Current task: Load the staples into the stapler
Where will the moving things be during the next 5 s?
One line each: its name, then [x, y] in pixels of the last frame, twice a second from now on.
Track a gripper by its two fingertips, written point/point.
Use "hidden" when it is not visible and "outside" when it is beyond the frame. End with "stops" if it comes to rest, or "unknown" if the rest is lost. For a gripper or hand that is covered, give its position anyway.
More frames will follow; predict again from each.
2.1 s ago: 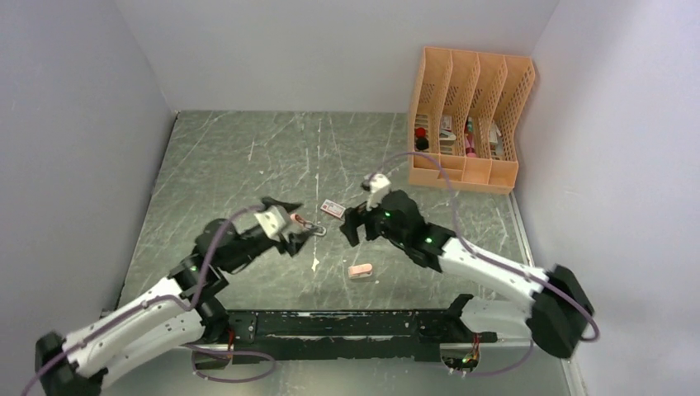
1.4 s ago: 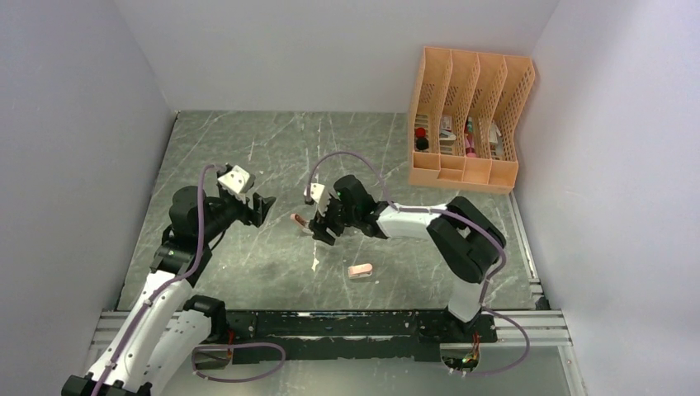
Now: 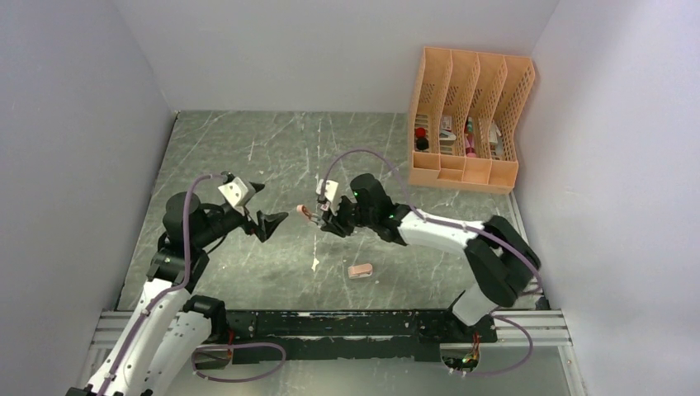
pink stapler: [312, 216] [321, 205] [321, 203] [317, 211] [315, 213] [314, 212] [315, 209] [316, 202] [315, 196] [317, 196] [321, 199]
robot's left gripper: [265, 186]/[286, 212] [285, 197]/[296, 230] [306, 197]/[311, 230] [316, 198]/[317, 228] [322, 203]/[320, 231] [324, 208]/[321, 228] [323, 214]/[322, 225] [321, 196]/[322, 207] [318, 193]/[320, 203] stops
robot's right gripper: [322, 227]/[324, 219] [336, 218]/[339, 209] [333, 214]/[335, 205] [331, 224]/[332, 214] [330, 227]/[331, 217] [328, 225]/[330, 215] [329, 224]/[330, 215] [322, 213]/[336, 182] [305, 184]/[332, 167] [297, 188]/[327, 174] [314, 189]/[346, 180]

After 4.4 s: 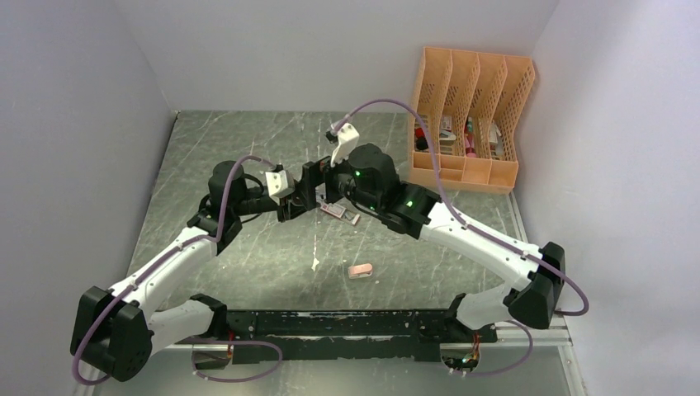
pink stapler: [316, 195] [321, 198] [317, 197] [314, 195] [314, 195] [314, 194] [319, 203] [333, 230] [341, 248] [342, 253] [340, 254]
robot's left gripper: [318, 194]/[320, 204] [316, 194]/[318, 204] [313, 195]/[316, 205] [309, 192]/[312, 203] [310, 190]/[313, 202] [310, 189]/[313, 201] [313, 196]/[315, 207] [331, 242]/[333, 251] [340, 251]/[342, 259] [339, 251]/[341, 259] [329, 244]/[338, 267]
robot's right gripper: [293, 187]/[322, 171] [309, 189]/[342, 178] [323, 192]/[351, 186] [321, 186]/[336, 186] [316, 185]/[327, 187] [319, 184]/[321, 185] [333, 175]/[350, 172] [360, 174]/[387, 168] [362, 178]/[390, 173] stops

